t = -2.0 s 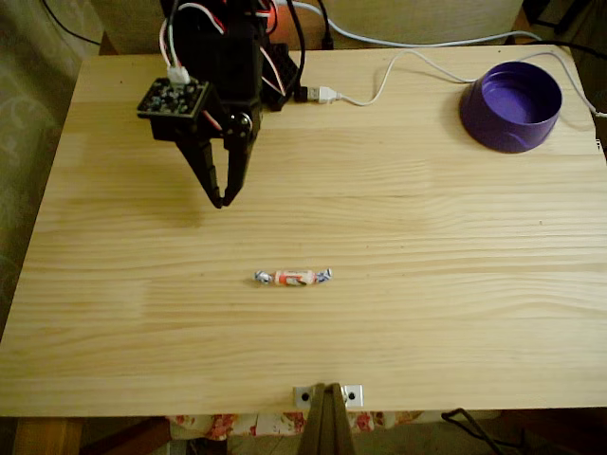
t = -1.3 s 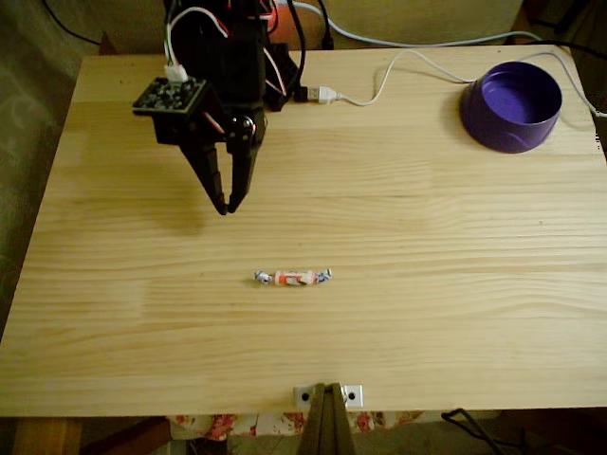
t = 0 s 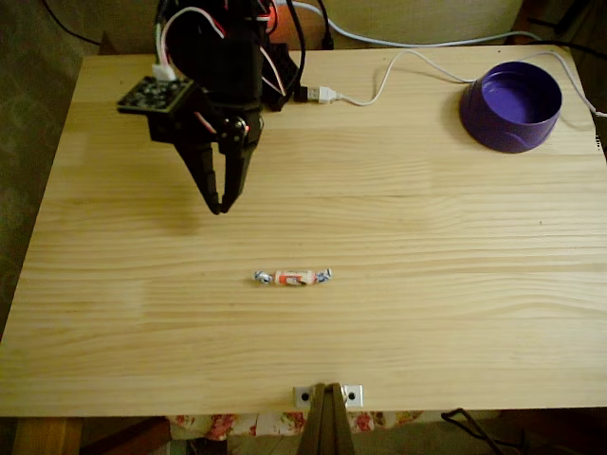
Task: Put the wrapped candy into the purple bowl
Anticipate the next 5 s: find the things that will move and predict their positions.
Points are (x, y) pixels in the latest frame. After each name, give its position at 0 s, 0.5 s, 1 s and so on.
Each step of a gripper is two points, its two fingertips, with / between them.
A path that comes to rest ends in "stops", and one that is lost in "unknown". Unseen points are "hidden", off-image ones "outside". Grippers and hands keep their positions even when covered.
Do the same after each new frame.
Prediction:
gripper: (220, 214)/(222, 214) (213, 217)/(215, 217) (195, 223)/(197, 223) (219, 244)/(225, 241) (256, 274)/(260, 269) (272, 265)/(282, 236) (276, 287)/(285, 256) (282, 285)/(290, 252) (284, 292)/(292, 259) (285, 298)/(291, 269) (280, 295)/(283, 282)

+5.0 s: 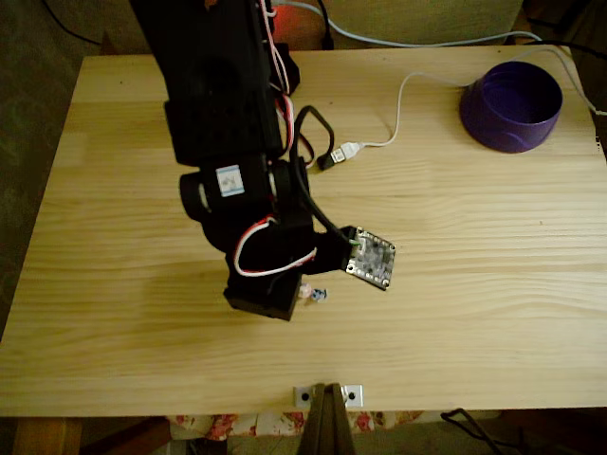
wrapped candy: (289, 287) (322, 274) (476, 130) (560, 53) (554, 60) (529, 84) (515, 99) stops
gripper: (280, 295)/(283, 282) (306, 280)/(315, 268) (448, 151)/(454, 138) (565, 57)/(564, 44) (561, 73)/(558, 62) (554, 69)/(551, 57) (555, 72)/(551, 58) (546, 128)/(546, 125) (389, 201)/(392, 199) (226, 205)/(229, 205) (201, 207)/(203, 207)

